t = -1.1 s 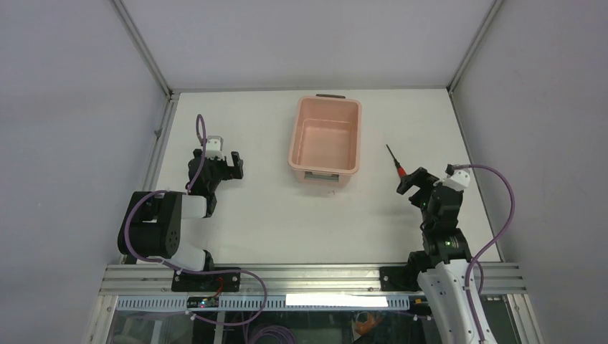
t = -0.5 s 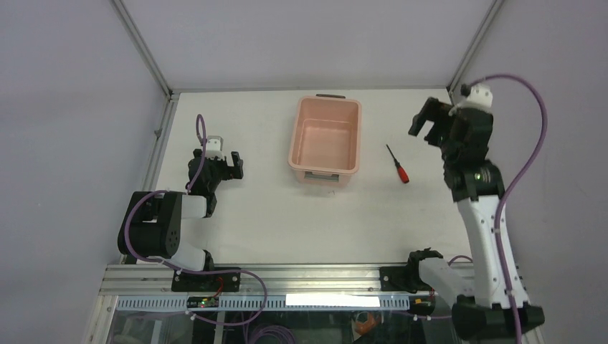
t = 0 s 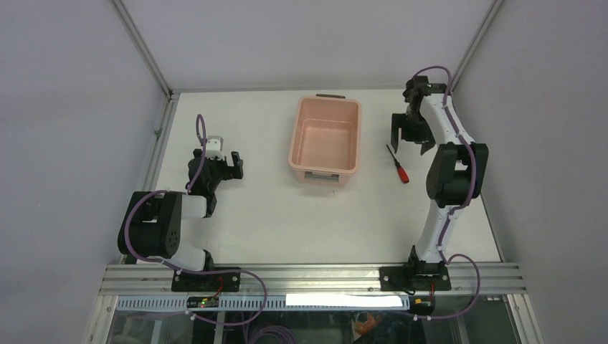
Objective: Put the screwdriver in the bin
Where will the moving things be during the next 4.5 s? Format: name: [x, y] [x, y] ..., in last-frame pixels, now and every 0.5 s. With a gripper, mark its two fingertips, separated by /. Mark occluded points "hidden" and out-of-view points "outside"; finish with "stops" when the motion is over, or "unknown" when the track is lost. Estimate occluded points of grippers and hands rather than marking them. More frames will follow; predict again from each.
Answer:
red-handled screwdriver: [398, 164] [398, 164] [402, 160] [397, 136] [331, 131] [328, 144] [329, 157] stops
robot's right gripper: [397, 151]/[421, 152] [398, 173]/[406, 173] [402, 172]/[403, 172] [405, 136]/[408, 137] [327, 136]/[330, 136] [326, 168]/[329, 168] [323, 165]/[334, 166] [324, 124]/[352, 125] [381, 148]/[408, 154] [383, 166]/[409, 173]

